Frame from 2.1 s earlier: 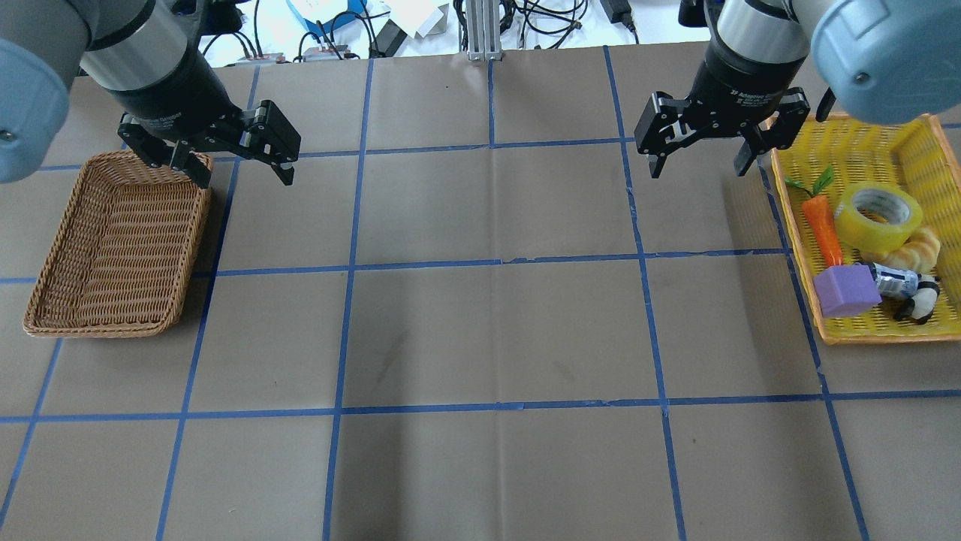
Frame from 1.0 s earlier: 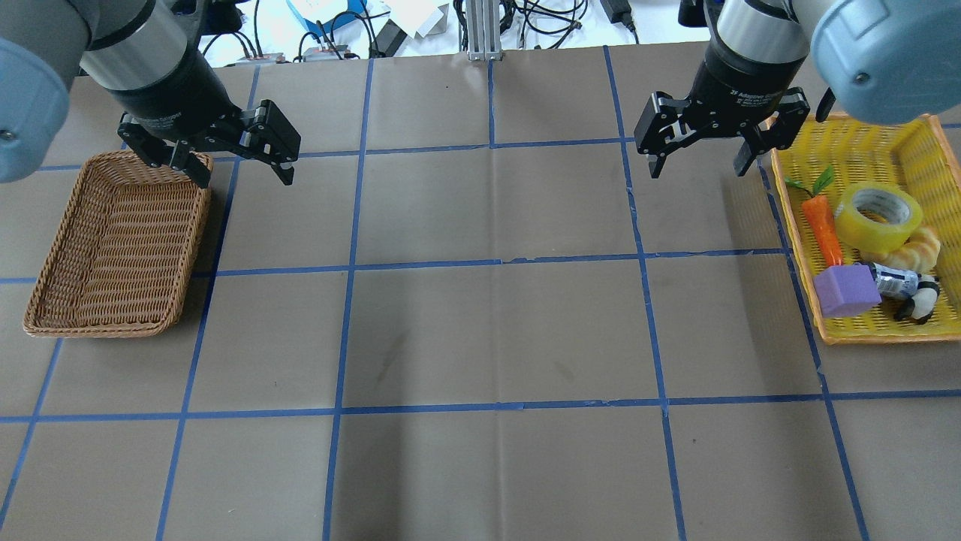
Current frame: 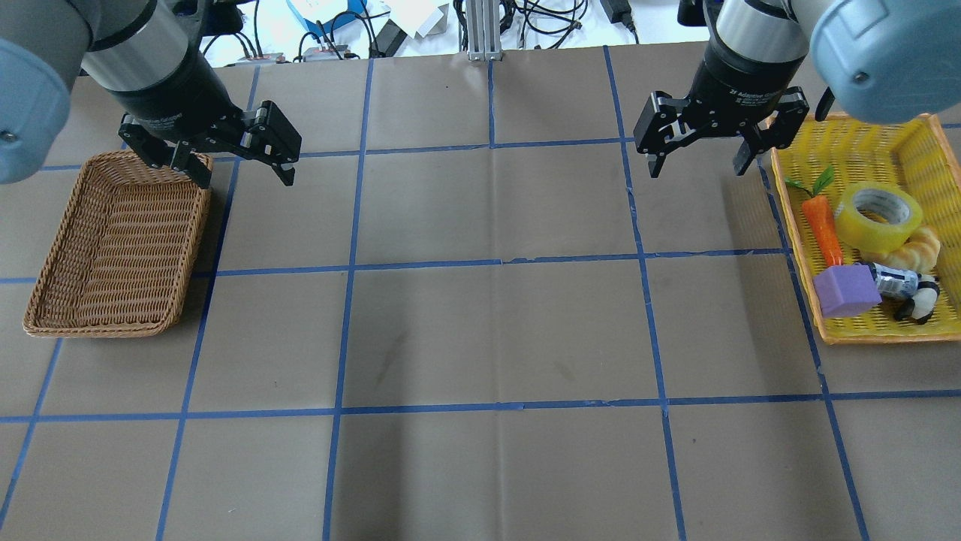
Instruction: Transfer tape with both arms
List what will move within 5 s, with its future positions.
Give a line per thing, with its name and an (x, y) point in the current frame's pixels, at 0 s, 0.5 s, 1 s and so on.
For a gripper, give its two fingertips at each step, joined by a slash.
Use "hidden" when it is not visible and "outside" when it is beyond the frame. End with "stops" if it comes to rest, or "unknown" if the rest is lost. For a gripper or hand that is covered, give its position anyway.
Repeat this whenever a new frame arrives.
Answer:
robot's right gripper: (654, 171)/(732, 170) (654, 171)/(732, 170) (654, 172)/(732, 170) (654, 172)/(732, 171) (676, 174)/(751, 167) (697, 168)/(769, 158) (770, 159)/(827, 140) (809, 176)/(851, 150) (824, 212)/(862, 189) (836, 227)/(865, 212) (862, 216)/(872, 211)

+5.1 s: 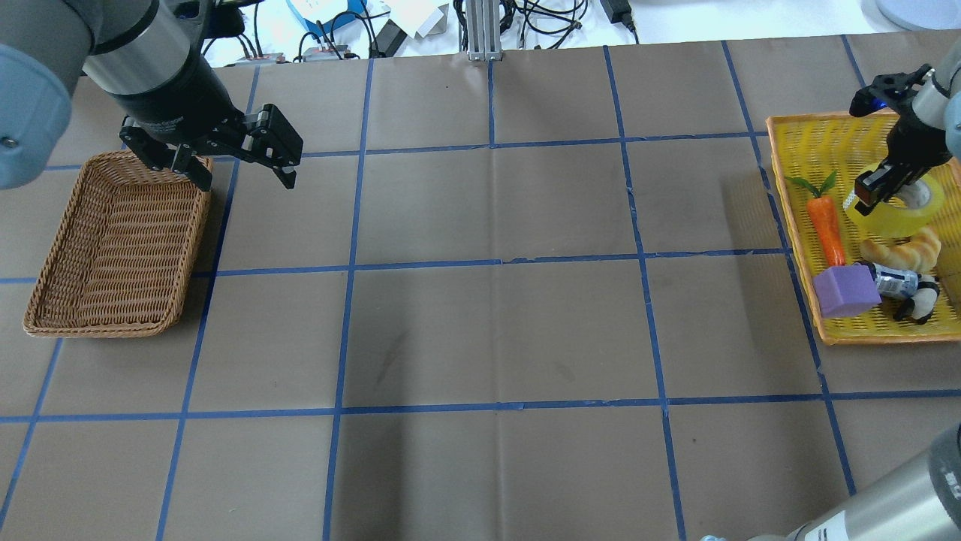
yellow tape roll: (895, 203) (747, 195) (602, 264) (460, 346) (440, 355) (440, 355) (440, 355) (440, 355) (438, 356) (437, 357) (425, 344)
robot's left gripper: (212, 184)/(289, 182) (209, 188)/(285, 184) (214, 191)/(290, 187) (220, 211)/(294, 207) (231, 222)/(303, 218) (284, 268)/(350, 262) (359, 306)/(418, 302) (394, 321)/(450, 321) (388, 333)/(443, 342) (389, 346)/(429, 358) (390, 335)/(402, 338)
robot's right gripper: (860, 209)/(871, 204) (717, 191)/(731, 187) (509, 267)/(524, 265) (430, 316)/(448, 317) (443, 262)/(501, 269) (545, 178)/(616, 185) (567, 177)/(640, 182) stops

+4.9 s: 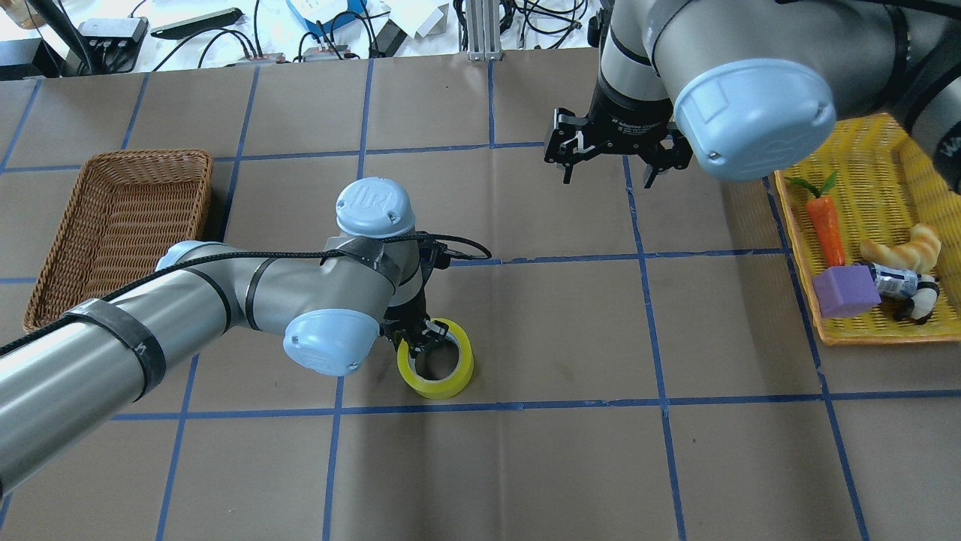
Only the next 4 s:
yellow tape roll: (435, 358) (328, 271) (205, 199) (150, 190) (130, 200) (132, 209) stops
robot's left gripper: (399, 347)/(412, 351) (303, 270)/(316, 272) (161, 182)/(175, 185) (98, 172)/(110, 174) (93, 194)/(106, 196) (75, 181)/(126, 191) (141, 165)/(208, 174) (257, 186)/(331, 190) (282, 188)/(354, 189)
robot's right gripper: (568, 178)/(641, 182) (569, 178)/(642, 183) (568, 178)/(641, 183) (604, 177)/(677, 176) (622, 171)/(696, 170) stops

